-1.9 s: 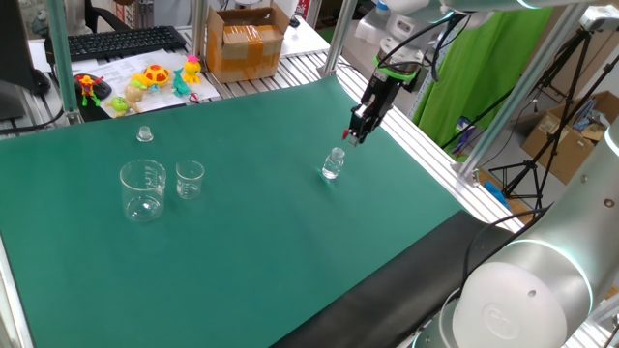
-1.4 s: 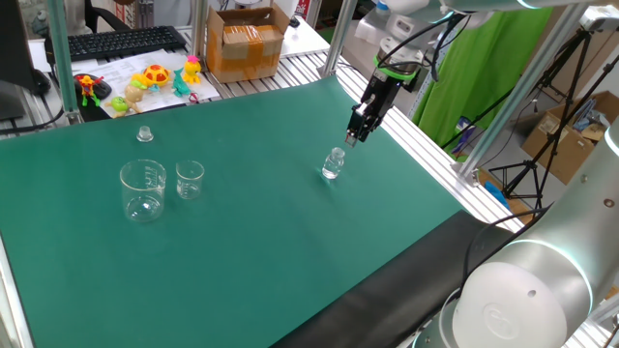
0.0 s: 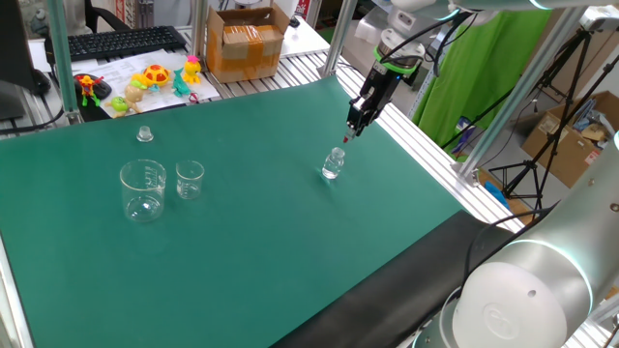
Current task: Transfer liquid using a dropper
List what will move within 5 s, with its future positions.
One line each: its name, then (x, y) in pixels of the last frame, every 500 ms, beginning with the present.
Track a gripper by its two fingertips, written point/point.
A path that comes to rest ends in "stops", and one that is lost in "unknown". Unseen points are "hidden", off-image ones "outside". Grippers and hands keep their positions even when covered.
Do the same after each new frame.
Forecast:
gripper: (349, 137)/(356, 134) (349, 138)/(356, 134) (349, 137)/(356, 134) (349, 134)/(354, 131) (347, 124)/(352, 121) (347, 122)/(352, 120) (347, 122)/(352, 120) (347, 125)/(352, 123) (345, 128)/(350, 126) (344, 130)/(349, 127) (344, 134)/(349, 132)

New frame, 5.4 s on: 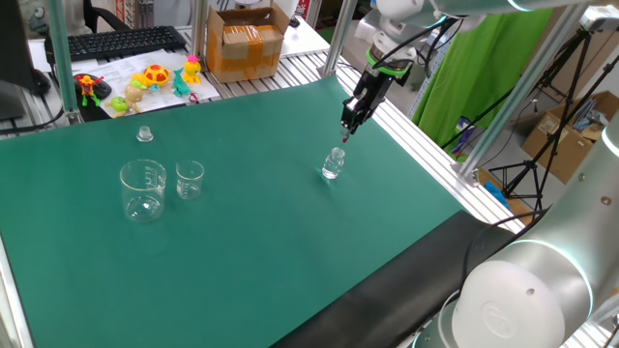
glass dropper with red bulb: (339, 155) (339, 155) (339, 154) (339, 154) (341, 148) (343, 141) (341, 132) (335, 128) (326, 125) (317, 123) (309, 125)
gripper: (345, 135)/(349, 133) (345, 137)/(350, 135) (346, 137)/(350, 135) (348, 136)/(348, 136) (350, 129)/(350, 129) (350, 121)/(350, 121) (346, 114)/(347, 113) (339, 108)/(340, 108) (328, 105)/(328, 105) (315, 105)/(315, 104) (304, 108)/(305, 107)

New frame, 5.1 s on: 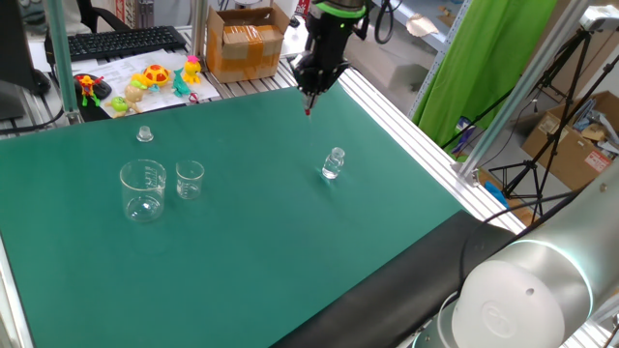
glass dropper with red bulb: (308, 126) (304, 129) (300, 132) (296, 133) (290, 133) (275, 134) (257, 137) (242, 135) (235, 136) (234, 136) (228, 136)
gripper: (304, 108)/(304, 108) (294, 115)/(295, 115) (293, 115)/(293, 115) (294, 115)/(294, 115) (290, 115)/(290, 115) (271, 116)/(271, 116) (251, 119)/(252, 119) (231, 115)/(231, 115) (226, 119)/(226, 119) stops

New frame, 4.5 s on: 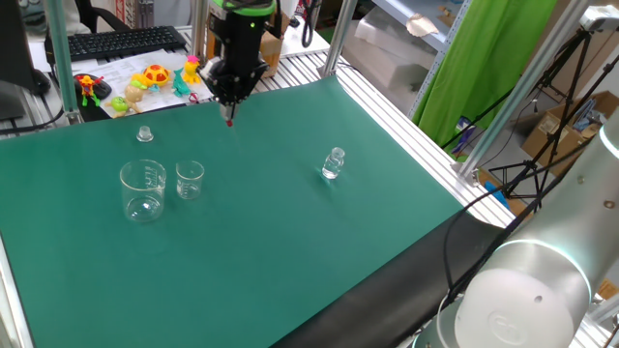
glass dropper with red bulb: (234, 136) (228, 136) (213, 137) (199, 135) (186, 133) (180, 136) (178, 141) (176, 142) (177, 146) (178, 151) (180, 156)
gripper: (226, 119)/(226, 119) (218, 118)/(219, 117) (200, 119)/(201, 119) (185, 119)/(186, 119) (172, 113)/(173, 113) (167, 121)/(167, 120) (164, 124)/(164, 124) (165, 125)/(166, 124) (168, 130)/(169, 130) (170, 133)/(170, 133) (171, 139)/(171, 138)

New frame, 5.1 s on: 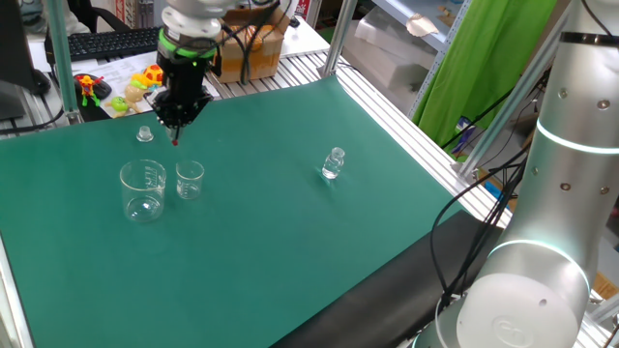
glass dropper with red bulb: (180, 157) (180, 160) (180, 160) (181, 163) (181, 169) (182, 176) stops
gripper: (171, 140)/(172, 140) (172, 143)/(173, 143) (172, 143)/(173, 143) (171, 143)/(174, 142) (170, 143)/(174, 142) (171, 143)/(174, 142) (171, 143)/(174, 142) (171, 143)/(174, 142) (177, 155)/(181, 154) (180, 160)/(180, 160) (181, 151)/(181, 151)

